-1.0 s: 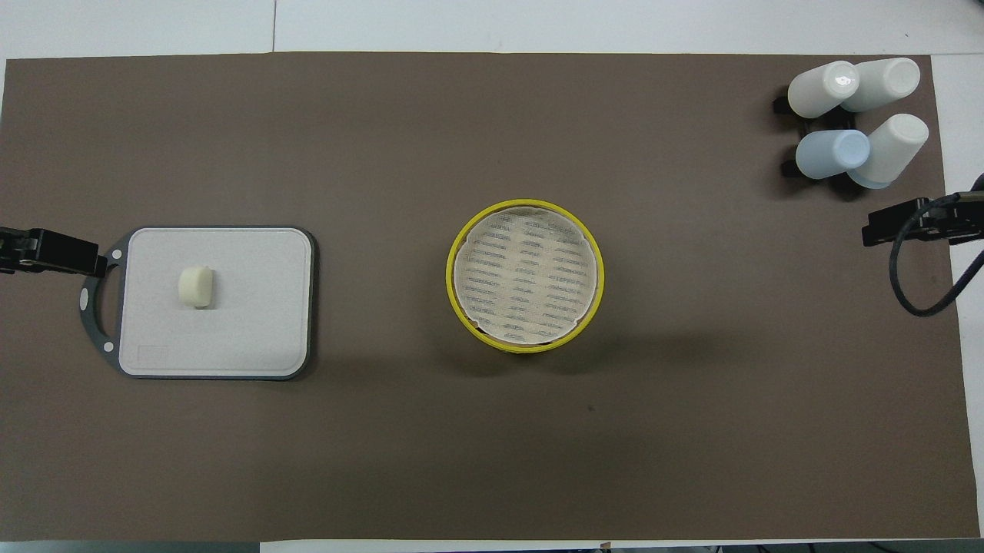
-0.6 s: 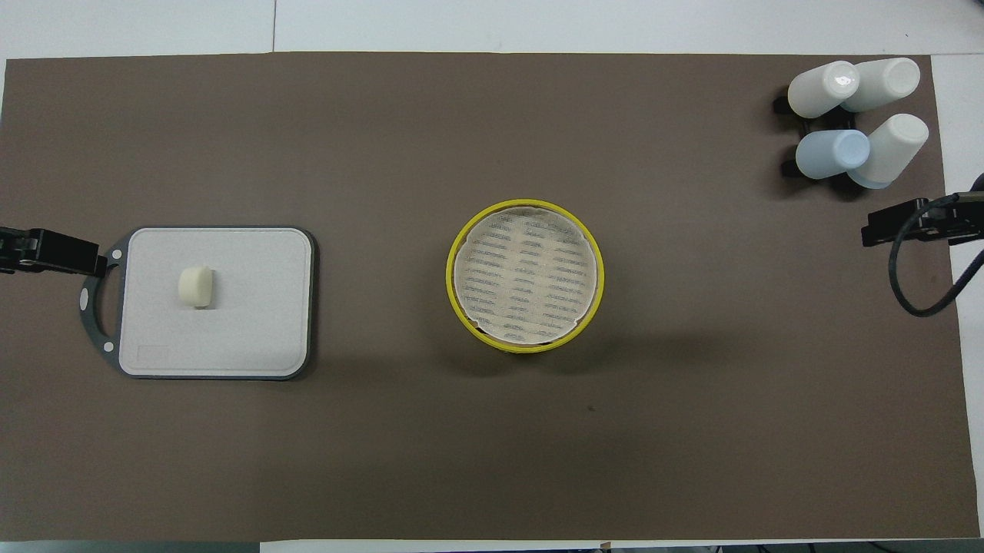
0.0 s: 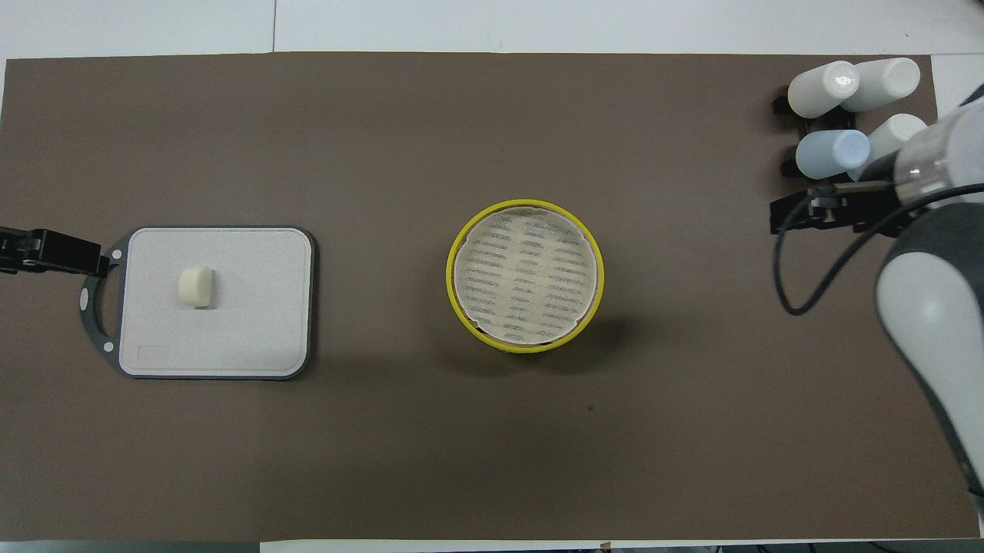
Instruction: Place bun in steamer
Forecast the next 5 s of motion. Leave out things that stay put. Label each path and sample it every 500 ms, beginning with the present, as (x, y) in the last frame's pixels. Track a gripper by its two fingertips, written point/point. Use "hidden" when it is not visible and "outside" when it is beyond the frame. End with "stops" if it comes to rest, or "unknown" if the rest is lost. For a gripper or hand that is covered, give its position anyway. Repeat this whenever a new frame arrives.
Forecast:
small white bun: (197, 287) (197, 287) (197, 287) (197, 287) (197, 287) (197, 287) (197, 287) (262, 263) (351, 230) hidden hidden
yellow-rimmed woven steamer lid: (526, 275) (526, 275) (526, 275) (526, 275) (539, 262) (566, 235) (616, 205) (702, 169) (738, 160) stops
robot's left gripper: (102, 265)/(18, 262) (155, 285)/(84, 284) (194, 290)/(133, 291) (212, 283)/(156, 282) (220, 286)/(166, 285) (215, 287)/(180, 286) (210, 290)/(190, 289) (256, 234)/(233, 237) (448, 238)/(424, 243) (506, 257)/(484, 262) (521, 262)/(479, 272)
robot's right gripper: (806, 220)/(732, 220) (584, 240)/(519, 238) (510, 287)/(450, 287) (492, 281)/(434, 281) (479, 283)/(444, 283) (468, 265)/(461, 266) (585, 164)/(578, 164) (667, 140)/(660, 140) stops

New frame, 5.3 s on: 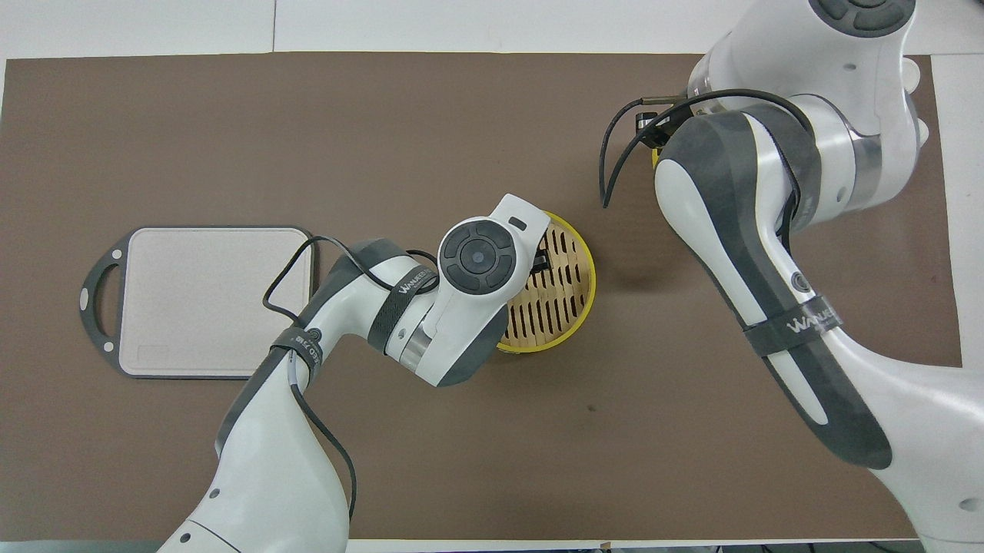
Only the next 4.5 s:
yellow-rimmed woven steamer lid: (736, 163) hidden (540, 275) (533, 274) stops
robot's left gripper: (524, 262)/(470, 277) (419, 232)/(357, 254) (210, 238)/(139, 250) (123, 259)/(47, 261) (115, 264)/(37, 265) (110, 269)/(30, 269) (91, 262)/(9, 263) (92, 253)/(9, 254) stops
robot's right gripper: (666, 148)/(660, 148) (615, 169)/(609, 169) (478, 254)/(471, 253) (458, 261)/(452, 260) (456, 263)/(450, 263) (457, 263)/(449, 262) (511, 228)/(454, 220) (751, 146)/(675, 151) (894, 178)/(815, 183) (897, 205)/(820, 209)

